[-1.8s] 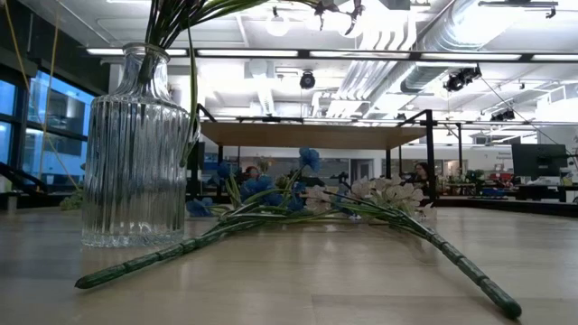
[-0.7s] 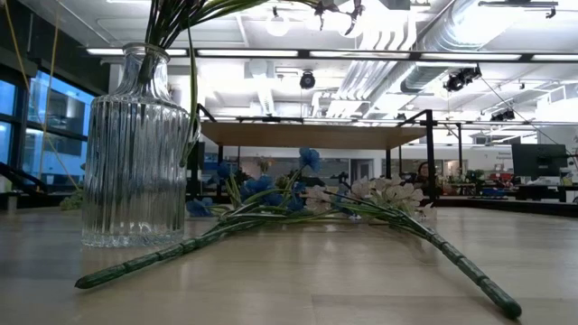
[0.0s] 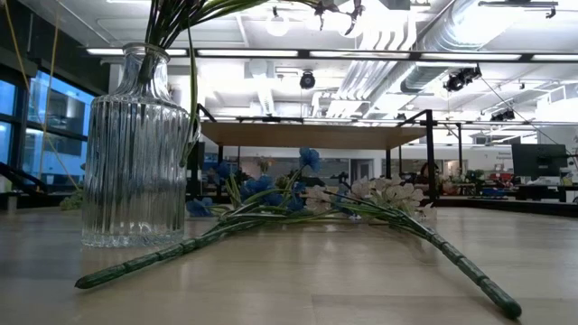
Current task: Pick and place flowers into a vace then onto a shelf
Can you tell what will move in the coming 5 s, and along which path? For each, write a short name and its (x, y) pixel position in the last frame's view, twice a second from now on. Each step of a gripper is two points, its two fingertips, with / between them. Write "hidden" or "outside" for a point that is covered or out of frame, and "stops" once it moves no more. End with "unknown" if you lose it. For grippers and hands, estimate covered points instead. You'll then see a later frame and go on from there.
diamond-cut glass vase: hidden hidden hidden (573, 95) (562, 133) (572, 140) stops

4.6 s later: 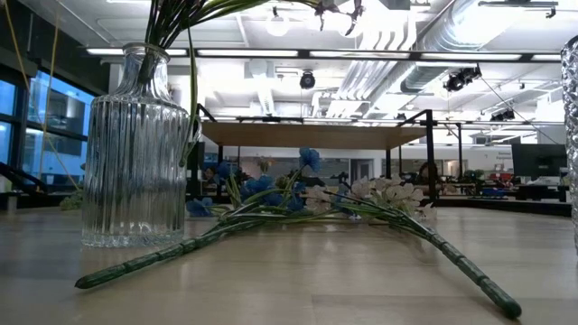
left gripper: outside outside outside outside (132, 97)/(219, 34) (58, 130)/(154, 80) (56, 204)/(149, 168) (53, 269)/(155, 232) (34, 285)/(137, 252) (40, 285)/(132, 256) (52, 281)/(129, 256)

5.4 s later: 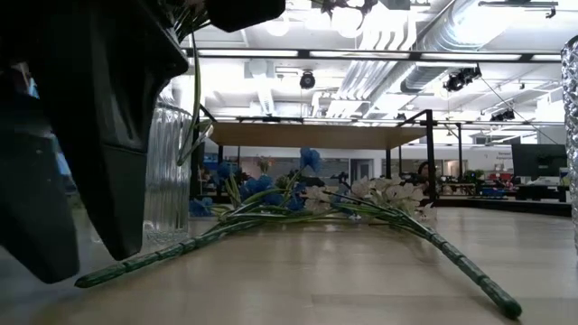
blue flower bunch: (233, 217) (233, 217) (233, 217) (233, 217) (233, 217) (225, 217) (213, 218) (198, 219) (191, 219) (190, 219) (194, 225)
left gripper: (61, 278)/(127, 256) (74, 277)/(118, 263) (68, 289)/(111, 276) (69, 290)/(111, 276) (69, 290)/(110, 277) (80, 291)/(106, 281) (31, 305)/(53, 295) (0, 306)/(0, 297) (0, 301)/(0, 292) (0, 291)/(0, 282) (0, 282)/(0, 269)

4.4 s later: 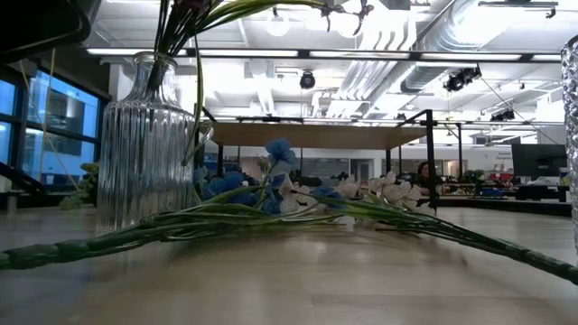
blue flower bunch: (190, 218) (193, 224) (194, 227) (195, 227) (197, 227) (201, 225) (203, 225) (202, 228) (199, 229) (197, 227) (193, 226)
left gripper: (0, 293)/(0, 284) (0, 284)/(0, 271) (0, 272)/(16, 254) (11, 288)/(54, 268) (28, 316)/(88, 299) (39, 319)/(77, 305) (43, 321)/(75, 307) (46, 323)/(92, 310) (64, 323)/(104, 311) (47, 323)/(79, 314) (18, 320)/(33, 311)

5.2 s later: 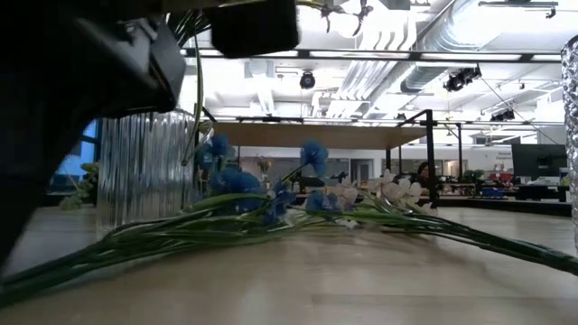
ribbed glass vase: (146, 153) (131, 152) (129, 152) stops
purple flower bunch: (208, 46) (193, 42) (192, 42) stops
blue flower bunch: (190, 225) (183, 224) (181, 223) (179, 222) (178, 222) (178, 222) (178, 222) (177, 222) (175, 224) (175, 225) (172, 217)
left gripper: (0, 316)/(0, 305) (0, 291)/(0, 282) (0, 273)/(0, 264) (0, 255)/(0, 246) (0, 237)/(12, 228) (20, 223)/(54, 217) (49, 227)/(102, 224) (42, 250)/(110, 253) (31, 272)/(89, 280) (48, 277)/(73, 280) (52, 260)/(81, 259)

